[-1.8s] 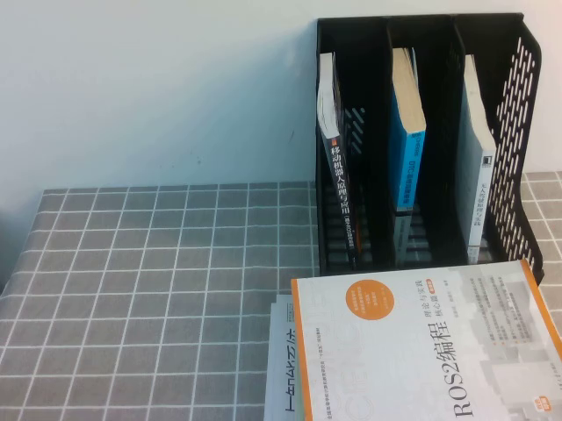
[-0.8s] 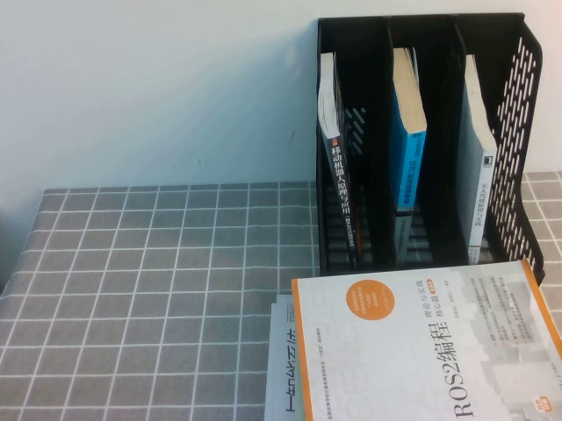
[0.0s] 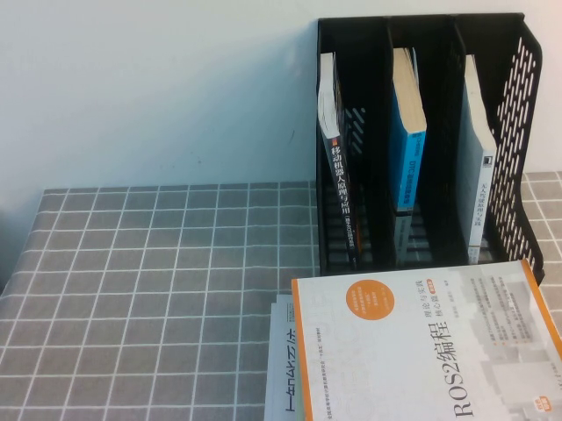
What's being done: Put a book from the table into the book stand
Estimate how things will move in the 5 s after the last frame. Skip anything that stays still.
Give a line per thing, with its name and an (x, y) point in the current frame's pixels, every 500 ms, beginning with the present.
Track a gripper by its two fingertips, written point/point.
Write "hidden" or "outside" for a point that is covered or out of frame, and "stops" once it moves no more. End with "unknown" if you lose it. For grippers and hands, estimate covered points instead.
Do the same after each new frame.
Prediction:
white and orange ROS2 book: (434, 360) (434, 360) (434, 360) (434, 360) (434, 360) (400, 360) (400, 360) (394, 360) (380, 361) (361, 360) (349, 358)
robot's left gripper: outside outside (45, 328)/(45, 328) (186, 374)/(186, 374) (187, 343)/(194, 335) (194, 320)/(199, 313) (223, 354)/(239, 329) (252, 375)/(268, 346) (244, 378)/(263, 348) (237, 383)/(257, 353) (265, 395)/(279, 363)
robot's right gripper: outside outside outside outside outside (544, 354)/(544, 354) (544, 346)/(544, 346) (535, 338)/(535, 338) (523, 338)/(523, 338) (491, 347)/(491, 347) (488, 346)/(488, 346)

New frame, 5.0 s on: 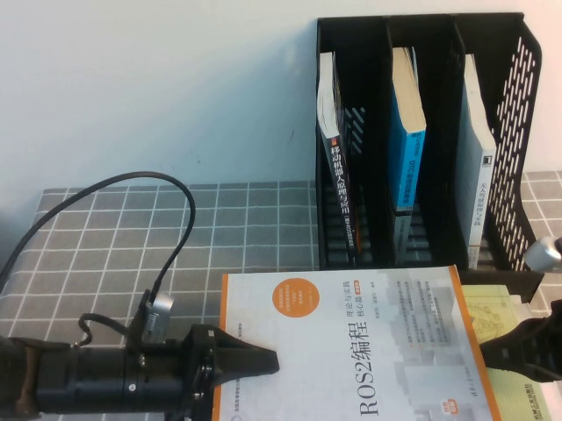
white and orange ROS2 book: (349, 358) (349, 358) (340, 346) (331, 322) (431, 217) (504, 79) (528, 38) (497, 69) (480, 83) (476, 110) (475, 115)
thin pale gray book: (475, 156) (475, 156) (475, 156) (475, 156) hidden (475, 156) (475, 156) (472, 158) (467, 159) (463, 160) (462, 161)
robot's left gripper: (265, 395)/(279, 363) (245, 366)/(251, 343) (258, 362)/(260, 353) (246, 317)/(249, 311) (335, 178)/(342, 176) (460, 10)/(472, 3) outside (504, 1)/outside (482, 7)/(493, 0) (469, 79)/(479, 74) (482, 73)/(492, 70)
robot's right gripper: (488, 346)/(488, 346) (488, 346)/(488, 346) (492, 329)/(492, 329) (556, 261)/(556, 261) outside outside outside (546, 95)/(546, 95) (504, 86)/(504, 86) (552, 68)/(552, 68) outside

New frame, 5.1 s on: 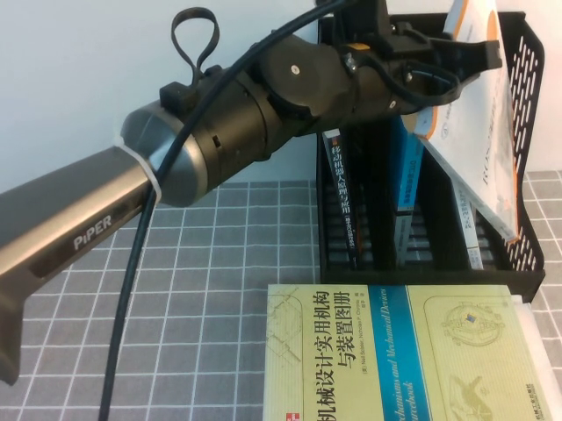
white and orange ROS2 book: (474, 114) (467, 95) (478, 52) (490, 10) (498, 18) (506, 39) (494, 63) (462, 89) (470, 118) (479, 149) (480, 151)
robot's left gripper: (479, 70)/(489, 67) (481, 37)/(492, 36) outside outside outside outside outside (424, 18)/(436, 13) (445, 62)/(456, 59) (449, 106)/(487, 105) outside

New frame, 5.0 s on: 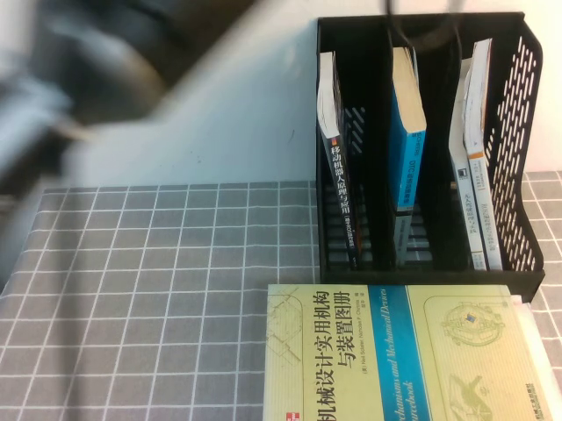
robot's left gripper: outside outside (105, 202)/(105, 202) (110, 295)/(110, 295) (110, 299)/(110, 299) (5, 336)/(5, 336) outside outside stops

